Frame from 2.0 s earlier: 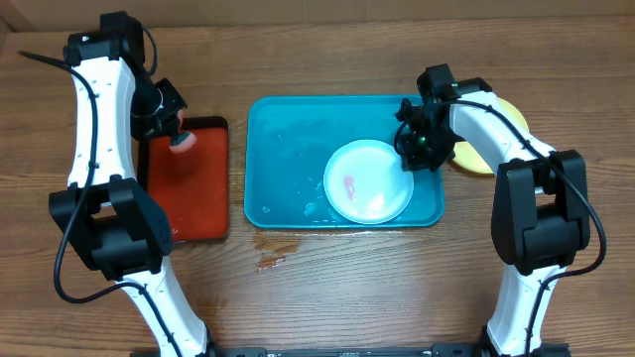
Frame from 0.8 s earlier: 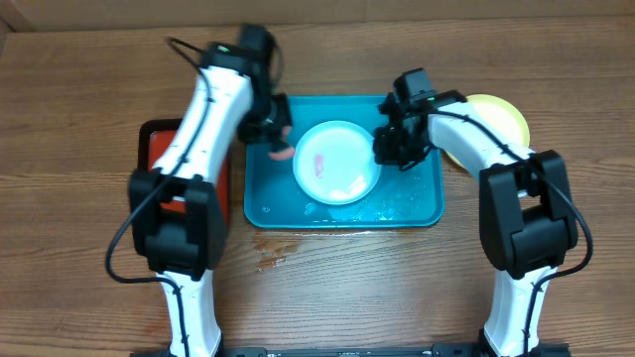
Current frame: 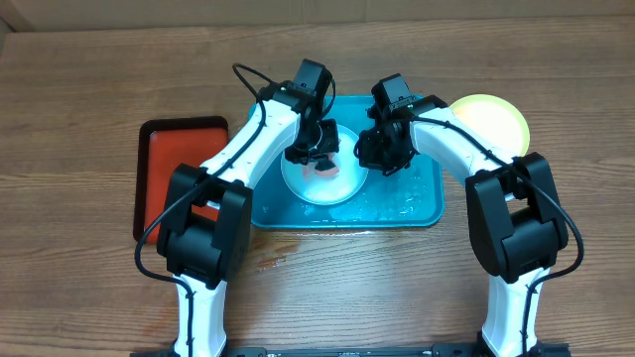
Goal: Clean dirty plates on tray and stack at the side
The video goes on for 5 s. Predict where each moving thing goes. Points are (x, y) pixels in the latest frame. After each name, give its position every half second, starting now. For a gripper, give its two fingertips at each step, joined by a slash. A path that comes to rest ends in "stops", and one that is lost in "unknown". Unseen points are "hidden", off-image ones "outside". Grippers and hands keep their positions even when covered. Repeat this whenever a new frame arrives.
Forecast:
pink and green sponge: (325, 166) (321, 162) (316, 148) (319, 152) (325, 162) (331, 172) (282, 161) (232, 150) (192, 142) (189, 143) (186, 144)
robot's left gripper: (324, 154)/(324, 154) (298, 163)/(299, 163) (303, 137)/(303, 137) (323, 152)/(324, 152) (281, 145)/(281, 145) (328, 165)/(329, 165) (269, 164)/(269, 164) (242, 124)/(242, 124) (181, 141)/(181, 141) stops
robot's right gripper: (368, 163)/(368, 163) (366, 163)/(366, 163) (365, 163)/(365, 163) (365, 163)/(365, 163) (362, 163)/(362, 163) (362, 163)/(362, 163) (359, 163)/(359, 163) (367, 156)/(367, 156) (351, 109)/(351, 109) (335, 95)/(335, 95) (384, 86)/(384, 86)

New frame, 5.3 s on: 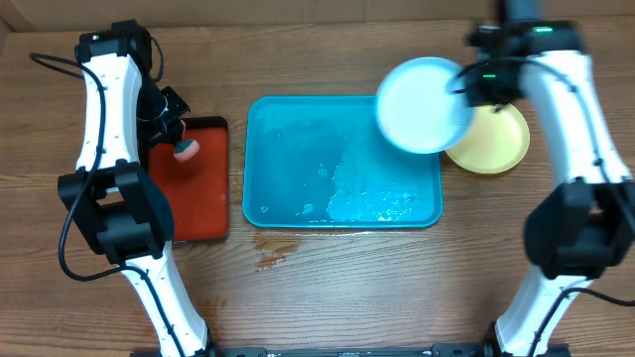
light blue plate: (425, 105) (462, 122) (484, 133) stops
pink and green sponge: (185, 145) (185, 145) (185, 145) (189, 167) (188, 174) stops
robot's left gripper: (178, 143)/(178, 143) (178, 142)/(178, 142) (177, 143)/(178, 143) (183, 167)/(184, 167) (165, 179)/(193, 163) (150, 140)/(182, 120) (164, 188)/(201, 166) (173, 220)/(209, 185) (181, 225)/(216, 190) (189, 234)/(222, 199) (191, 239)/(225, 205)
robot's right gripper: (474, 97)/(475, 97) (540, 130)/(540, 130) (504, 127)/(526, 138) (453, 93)/(492, 101) (409, 102)/(456, 96) (430, 141)/(483, 133) (439, 199)/(491, 183) (437, 198)/(488, 183) (434, 198)/(484, 185) (436, 205)/(487, 191) (444, 208)/(498, 189)

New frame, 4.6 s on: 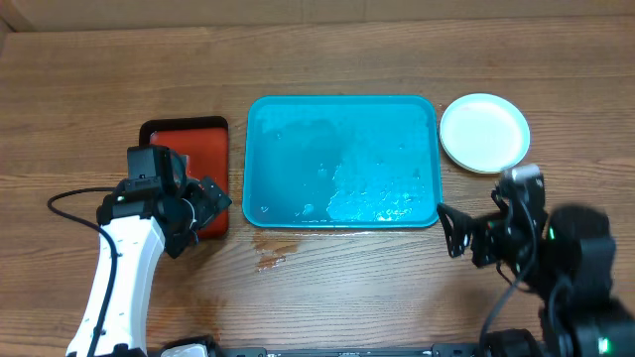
robot's left gripper: (189, 236)/(223, 201) (191, 239)/(225, 205) (191, 239)/(225, 204) (191, 239)/(225, 204) (191, 239)/(225, 204) (185, 229)/(221, 197) (177, 214)/(228, 211) (176, 208)/(227, 205) stops
robot's right gripper: (438, 209)/(490, 193) (444, 205)/(498, 188) (449, 203)/(502, 191) (453, 204)/(506, 195) stops

